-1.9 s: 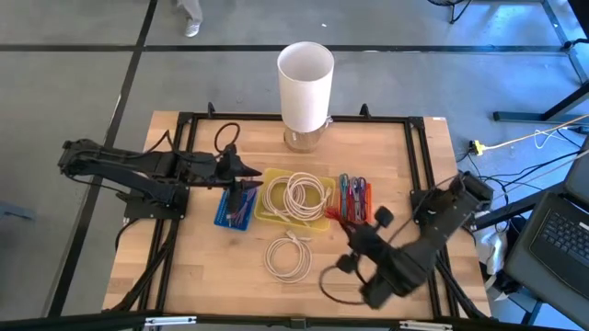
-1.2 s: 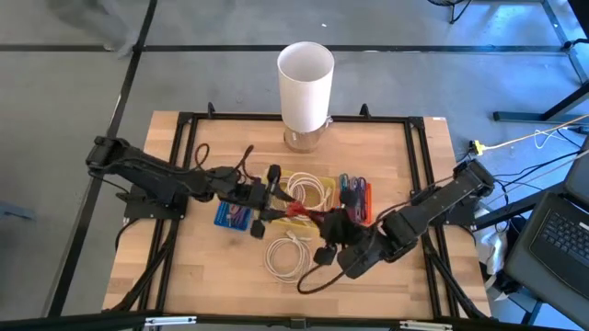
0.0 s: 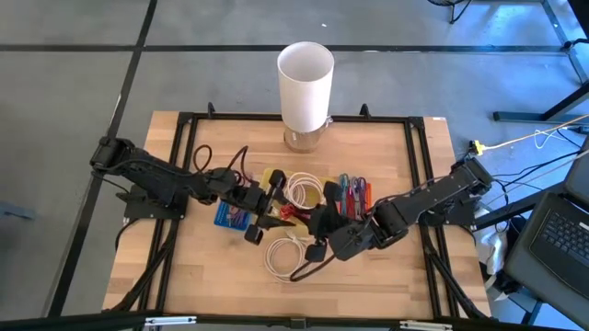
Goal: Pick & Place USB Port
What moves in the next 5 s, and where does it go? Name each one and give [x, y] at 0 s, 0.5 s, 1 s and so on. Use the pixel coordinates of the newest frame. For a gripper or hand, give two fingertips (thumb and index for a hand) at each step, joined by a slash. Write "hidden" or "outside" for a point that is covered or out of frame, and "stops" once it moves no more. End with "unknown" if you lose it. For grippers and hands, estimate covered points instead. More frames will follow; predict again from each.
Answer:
red coiled cable: [294, 213] [291, 214] [262, 190] [238, 179] [236, 192] [236, 195] stops
robot's left gripper: [300, 212]/[295, 225] [298, 219]/[297, 221] [277, 195]/[277, 196] [238, 179]/[239, 180] [238, 193]/[239, 193] [236, 190]/[241, 192] [241, 181]/[250, 188] [265, 236]/[263, 251] [275, 266]/[272, 280] [281, 264]/[277, 277] [282, 266]/[279, 277]
robot's right gripper: [295, 212]/[295, 210] [295, 219]/[298, 207] [348, 216]/[353, 202] [356, 218]/[362, 207] [357, 218]/[362, 207] [355, 219]/[361, 209] [356, 221]/[361, 210] [356, 222]/[361, 211] [356, 222]/[361, 211] [354, 221]/[360, 210] [344, 212]/[351, 201]

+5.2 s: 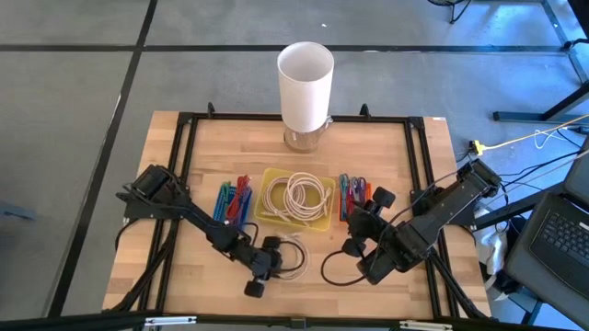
white coiled cable: [287, 257] [295, 230] [303, 204] [300, 190] [298, 192] [296, 194] [294, 196] [291, 197] stops
robot's left gripper: [281, 276]/[280, 278] [288, 297]/[288, 298] [291, 245]/[291, 246] [290, 215]/[290, 215] [286, 209]/[286, 210] [283, 216]/[282, 216] [286, 211]/[286, 217] [288, 203]/[288, 215] [243, 242]/[238, 256] [219, 242]/[219, 252] [223, 199]/[224, 202]
robot's right gripper: [344, 212]/[351, 201] [345, 212]/[351, 201] [345, 212]/[352, 201] [346, 213]/[352, 202] [346, 214]/[353, 203] [347, 214]/[353, 203] [347, 213]/[353, 203] [348, 213]/[353, 202] [361, 239]/[366, 227] [371, 240]/[377, 228] [380, 201]/[382, 196]

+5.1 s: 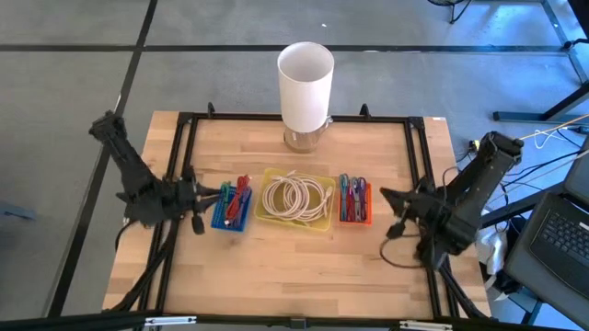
robot's left gripper: [225, 193]/[226, 195] [236, 187]/[236, 187] [240, 185]/[240, 185] [240, 184]/[240, 184] [230, 183]/[230, 184] [231, 185]/[231, 185] [206, 137]/[206, 137] [199, 133]/[199, 133] stops
robot's right gripper: [380, 190]/[382, 189] [379, 183]/[379, 183] [373, 202]/[373, 202] [368, 199]/[368, 199] [383, 201]/[383, 201] [382, 205]/[382, 205] [378, 218]/[378, 218] [379, 216]/[379, 216] [367, 202]/[367, 202] [361, 180]/[361, 180] [360, 184]/[360, 184]

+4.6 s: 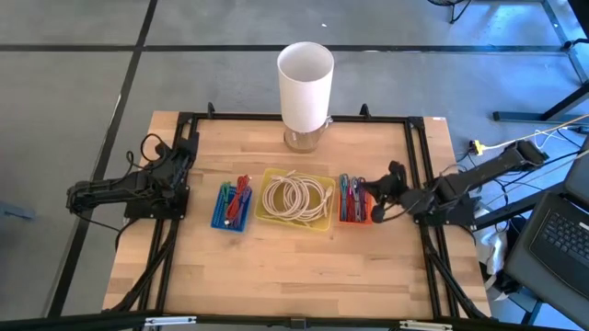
robot's left gripper: [199, 133]/[199, 133] [199, 133]/[199, 133] [199, 133]/[199, 133] [199, 133]/[199, 133] [199, 133]/[199, 133] [222, 151]/[222, 151] [232, 187]/[232, 188] stops
robot's right gripper: [359, 183]/[359, 183] [362, 183]/[362, 183] [367, 178]/[367, 178] stops

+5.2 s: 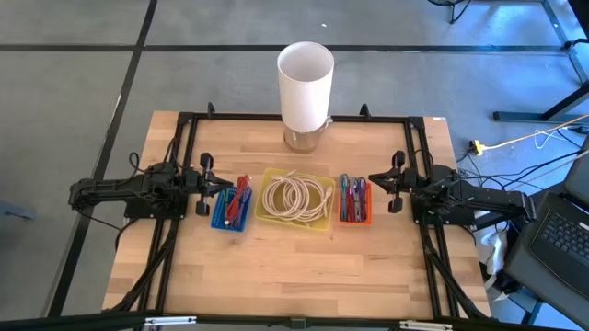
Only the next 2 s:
human hand: outside outside outside [584, 296]/[571, 288] [574, 292]/[560, 282]

